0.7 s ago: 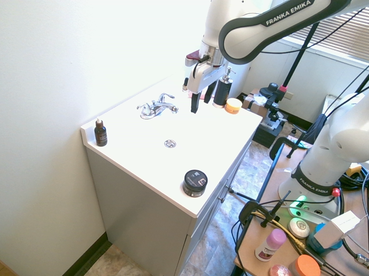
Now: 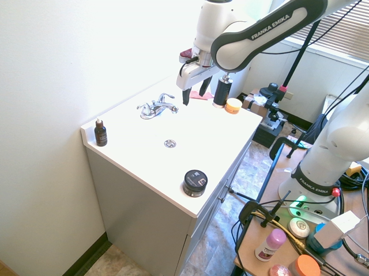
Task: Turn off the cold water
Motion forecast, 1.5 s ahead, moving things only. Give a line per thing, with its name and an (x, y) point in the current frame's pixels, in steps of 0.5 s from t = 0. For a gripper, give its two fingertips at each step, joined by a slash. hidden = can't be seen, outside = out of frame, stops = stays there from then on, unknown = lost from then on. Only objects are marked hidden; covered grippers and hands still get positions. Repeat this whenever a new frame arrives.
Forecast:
robot gripper: (186, 105)/(201, 97) (176, 104)/(192, 95) (171, 103)/(188, 94) (171, 99)/(187, 92)

